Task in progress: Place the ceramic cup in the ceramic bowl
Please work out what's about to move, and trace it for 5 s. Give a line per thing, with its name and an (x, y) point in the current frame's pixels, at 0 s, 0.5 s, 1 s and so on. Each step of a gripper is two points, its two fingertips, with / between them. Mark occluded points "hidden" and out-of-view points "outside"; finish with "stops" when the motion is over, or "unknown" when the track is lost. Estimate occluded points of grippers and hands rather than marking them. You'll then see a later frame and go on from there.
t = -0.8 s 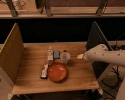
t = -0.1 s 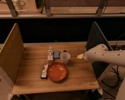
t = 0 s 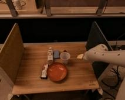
robot's right gripper: (78, 58)/(89, 62) (78, 58)/(89, 62) (78, 58)/(89, 62) (77, 59)/(88, 62) (68, 64)/(80, 61) (62, 62)/(72, 56) (61, 55)/(71, 50) (62, 49)/(73, 46) (62, 55)/(73, 52) (63, 55)/(74, 52) (64, 56)/(74, 54)

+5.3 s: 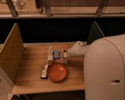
translucent white cup: (65, 58) (64, 57) (64, 51) (61, 54) (56, 61) (55, 64) (55, 65) (55, 66) (56, 67) (56, 68) (59, 69)
robot's right gripper: (64, 56)/(72, 55) (67, 56)/(68, 56) (68, 51)/(69, 51) (66, 48)/(67, 48) (60, 58)/(61, 58) (59, 62)/(60, 61) (59, 61)/(60, 61) (60, 65)/(60, 65) (58, 66)/(63, 65) (54, 66)/(66, 64) (54, 65)/(66, 63)

